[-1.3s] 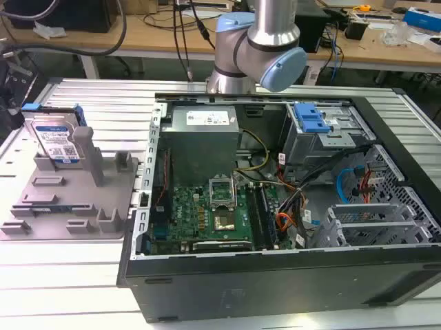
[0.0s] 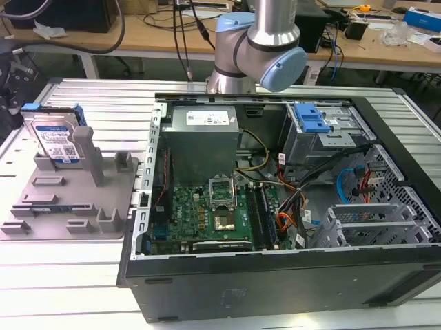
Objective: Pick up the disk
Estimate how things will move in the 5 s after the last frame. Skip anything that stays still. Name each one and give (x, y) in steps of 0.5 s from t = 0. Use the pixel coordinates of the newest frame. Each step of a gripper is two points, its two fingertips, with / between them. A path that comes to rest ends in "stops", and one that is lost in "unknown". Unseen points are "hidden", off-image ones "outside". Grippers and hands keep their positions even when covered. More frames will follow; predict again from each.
black robot gripper: (19, 126)/(0, 128) (21, 125)/(0, 130) (24, 125)/(0, 131) (26, 124)/(0, 133) (28, 124)/(0, 134) (29, 124)/(2, 136) (29, 123)/(4, 138) (29, 123)/(6, 139) (28, 123)/(8, 140) stops

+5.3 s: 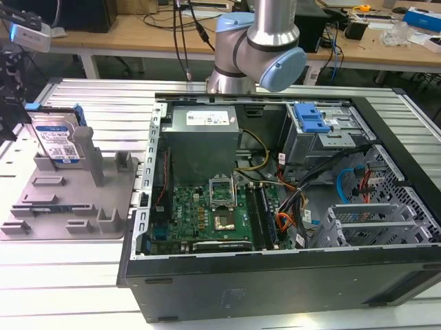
black robot gripper: (28, 122)/(12, 140) (35, 110)/(20, 126) (41, 101)/(27, 115) (45, 95)/(32, 109) (45, 91)/(32, 105) (39, 91)/(26, 105) (37, 93)/(24, 107) (36, 95)/(22, 109) (35, 97)/(22, 111) (37, 98)/(23, 112) (38, 100)/(25, 113)

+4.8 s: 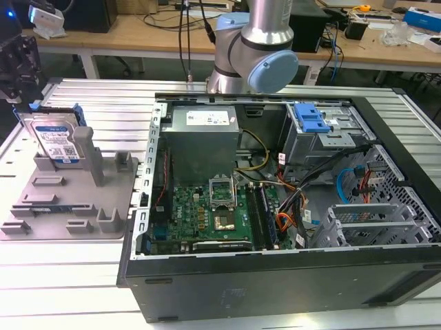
black robot gripper: (38, 99)/(24, 113) (39, 100)/(25, 114) (40, 102)/(26, 116) (41, 103)/(28, 117) (41, 105)/(29, 118) (42, 106)/(29, 120) (43, 108)/(30, 122) (43, 110)/(31, 123) (44, 112)/(32, 125) stops

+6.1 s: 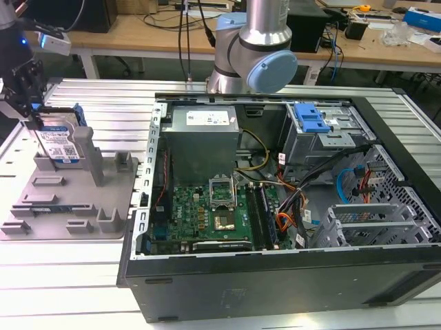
hard disk in blue caddy: (56, 136) (56, 136) (56, 136) (56, 136) (53, 126) (48, 114) (43, 101) (37, 88) (30, 73) (23, 57) (16, 41)
black robot gripper: (42, 120)/(35, 129) (41, 122)/(36, 129) (41, 123)/(36, 129) (41, 123)/(36, 129) (35, 112)/(30, 118) (28, 97)/(22, 104) (20, 83)/(14, 90) (12, 68)/(7, 75) (2, 50)/(1, 56) outside outside

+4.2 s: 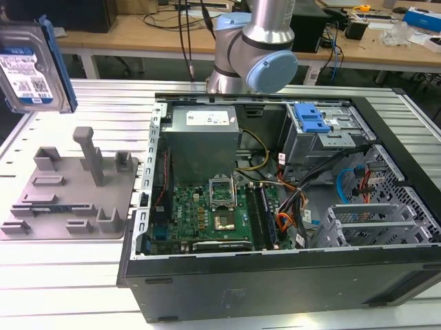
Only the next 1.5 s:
hard disk in blue caddy: (27, 67) (20, 50) (14, 37) (10, 26)

